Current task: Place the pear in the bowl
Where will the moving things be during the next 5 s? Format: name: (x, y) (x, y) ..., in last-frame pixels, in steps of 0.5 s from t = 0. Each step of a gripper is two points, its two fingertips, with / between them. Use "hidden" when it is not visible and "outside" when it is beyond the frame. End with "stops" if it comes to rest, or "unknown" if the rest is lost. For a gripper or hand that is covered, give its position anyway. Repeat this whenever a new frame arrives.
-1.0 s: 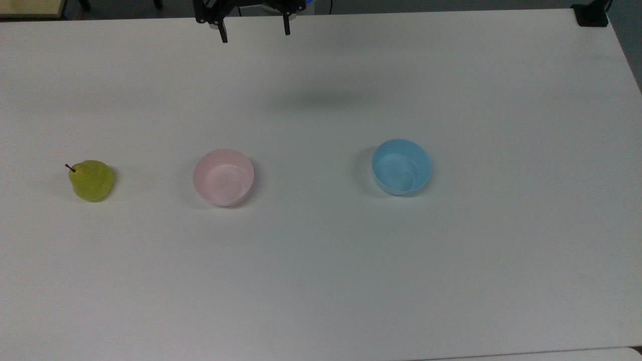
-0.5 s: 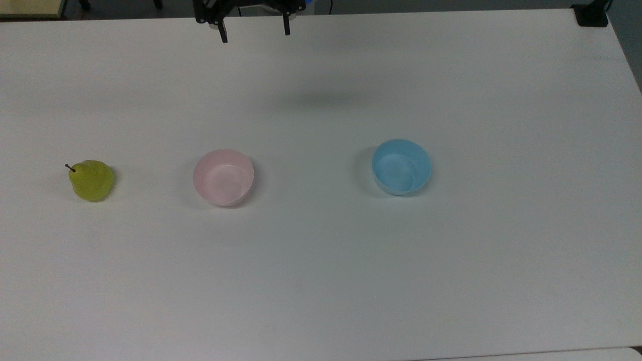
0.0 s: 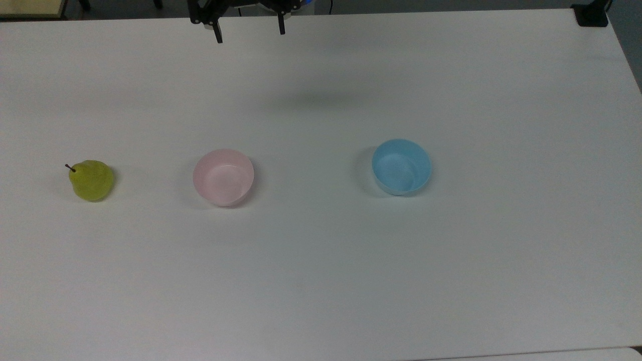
green pear: (91, 180) (91, 180) (91, 180) (91, 180) (92, 181) (98, 181) (97, 178) (109, 151) (144, 104) (215, 93) (228, 149)
gripper: (222, 39)/(279, 31) (167, 49)/(223, 37) (87, 94)/(143, 86) (57, 153)/(109, 150) (66, 176)/(116, 173) (80, 182)/(112, 180) (79, 182)/(110, 180) (85, 156)/(120, 153) (121, 102)/(159, 97) (196, 91)/(233, 85) (210, 150)/(243, 145)

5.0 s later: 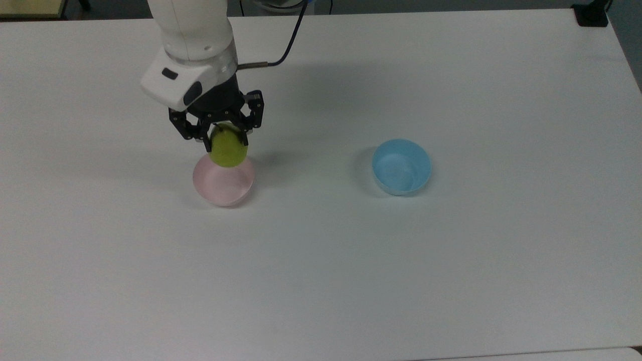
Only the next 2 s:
green pear: (228, 146) (227, 178) (223, 183) stops
gripper: (210, 147)/(243, 142) (210, 180)/(240, 175) (197, 181)/(241, 174) (189, 155)/(239, 148) (186, 77)/(243, 73)

